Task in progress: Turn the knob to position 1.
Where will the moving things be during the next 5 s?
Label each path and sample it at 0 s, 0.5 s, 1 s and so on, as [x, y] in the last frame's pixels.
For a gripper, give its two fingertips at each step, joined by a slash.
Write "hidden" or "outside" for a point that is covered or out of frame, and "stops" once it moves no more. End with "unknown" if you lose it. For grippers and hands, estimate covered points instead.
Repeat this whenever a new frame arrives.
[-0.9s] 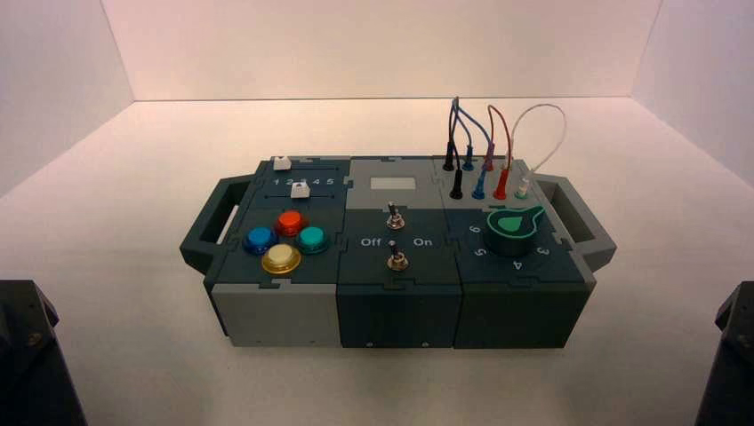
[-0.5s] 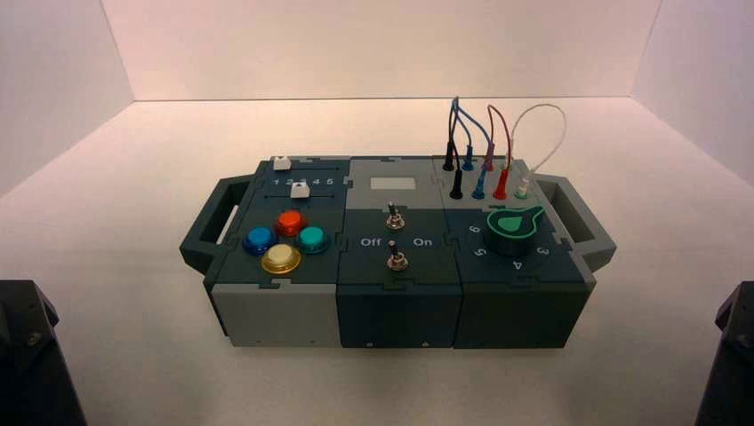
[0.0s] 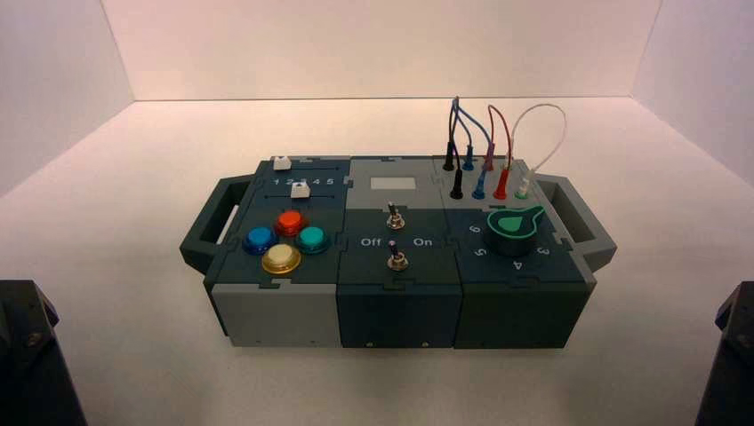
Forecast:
robot's left gripper: outside outside [267, 74]/[267, 74] [289, 83]/[289, 83] [310, 107]/[310, 107] stops
robot's right gripper: outside outside [598, 73]/[598, 73] [586, 165]/[586, 165] [571, 215]/[572, 215] [565, 241]/[566, 242] [546, 224]/[547, 224] [532, 220]/[532, 221] [526, 212]/[527, 212] [522, 211]/[522, 211] [515, 206]/[515, 207]

